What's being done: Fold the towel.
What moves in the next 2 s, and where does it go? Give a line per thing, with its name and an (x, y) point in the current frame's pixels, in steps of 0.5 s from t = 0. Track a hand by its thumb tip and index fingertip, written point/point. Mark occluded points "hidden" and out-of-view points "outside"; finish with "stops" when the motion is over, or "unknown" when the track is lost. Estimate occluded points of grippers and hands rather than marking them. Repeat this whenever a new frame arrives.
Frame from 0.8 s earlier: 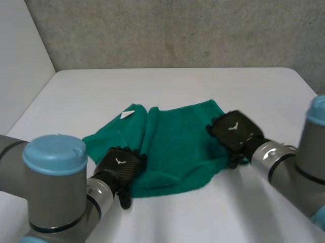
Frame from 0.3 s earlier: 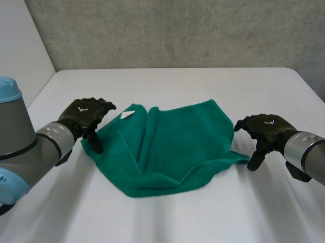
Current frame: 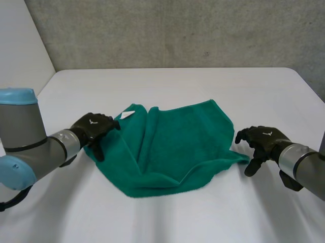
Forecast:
green towel: (162, 150) (162, 149) (162, 147) (164, 143) (164, 144)
left black-gloved robot hand: (101, 159)/(119, 129) (106, 157)/(123, 132) (112, 153)/(126, 135) (116, 147)/(128, 132) (114, 142)/(124, 127)
right black-gloved robot hand: (248, 174)/(237, 142) (246, 154)/(239, 136) (245, 133)/(243, 127) (252, 120)/(250, 113) (257, 126)/(254, 118)

